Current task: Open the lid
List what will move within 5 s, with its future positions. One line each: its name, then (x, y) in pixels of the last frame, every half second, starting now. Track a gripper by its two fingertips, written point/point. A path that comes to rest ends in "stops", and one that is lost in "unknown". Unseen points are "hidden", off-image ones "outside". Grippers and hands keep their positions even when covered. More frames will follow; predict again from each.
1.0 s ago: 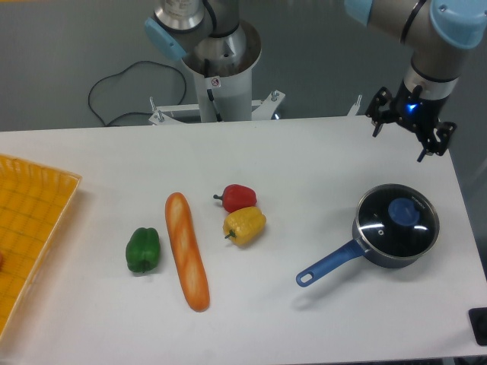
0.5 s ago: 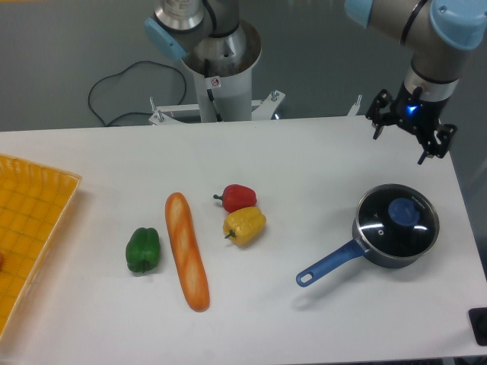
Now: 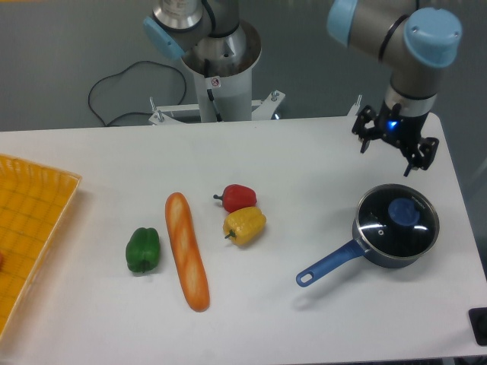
glass pot lid with blue knob: (398, 221) (398, 221) (398, 221) (398, 221) (398, 221) (398, 221) (398, 221) (398, 221) (397, 221) (396, 218) (392, 208)
gripper: (407, 171)/(368, 150) (408, 180)/(366, 163) (417, 194)/(375, 176) (416, 214)/(376, 196) (430, 214)/(390, 196) (427, 220)/(387, 201) (426, 221)/(386, 203) (420, 222)/(387, 207) (411, 220)/(394, 212) (408, 217)/(395, 211) (405, 209)/(393, 203)

